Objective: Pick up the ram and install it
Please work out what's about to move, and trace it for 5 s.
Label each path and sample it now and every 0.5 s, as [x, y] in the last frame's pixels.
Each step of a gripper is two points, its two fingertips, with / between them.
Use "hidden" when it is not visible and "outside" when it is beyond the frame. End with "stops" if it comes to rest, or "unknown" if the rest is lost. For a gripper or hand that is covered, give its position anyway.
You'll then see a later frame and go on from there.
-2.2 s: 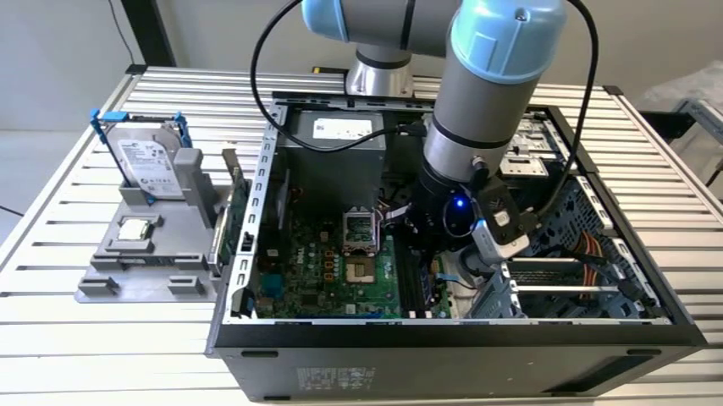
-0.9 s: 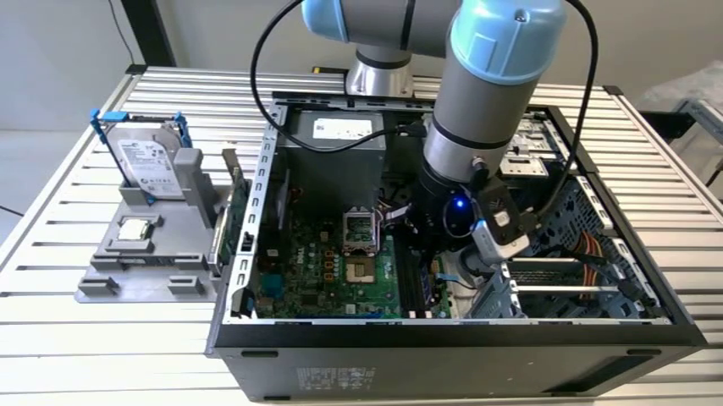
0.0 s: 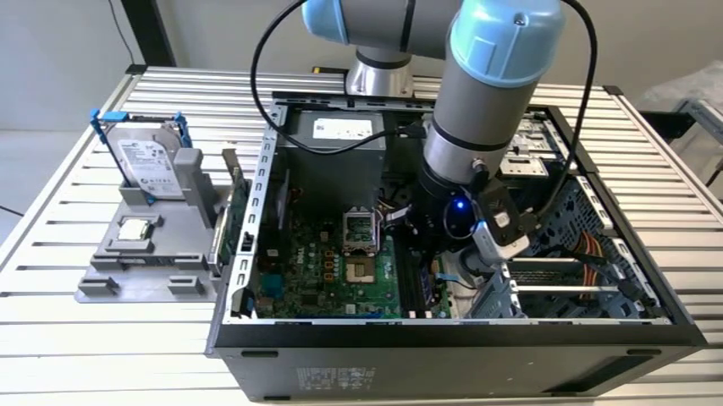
gripper: [423, 263]/[423, 263] [422, 264]/[422, 264] [422, 264]/[422, 264] [455, 259]/[393, 258] [456, 255]/[394, 253] [460, 248]/[396, 246] [452, 247]/[404, 246] [426, 251]/[426, 251] stops

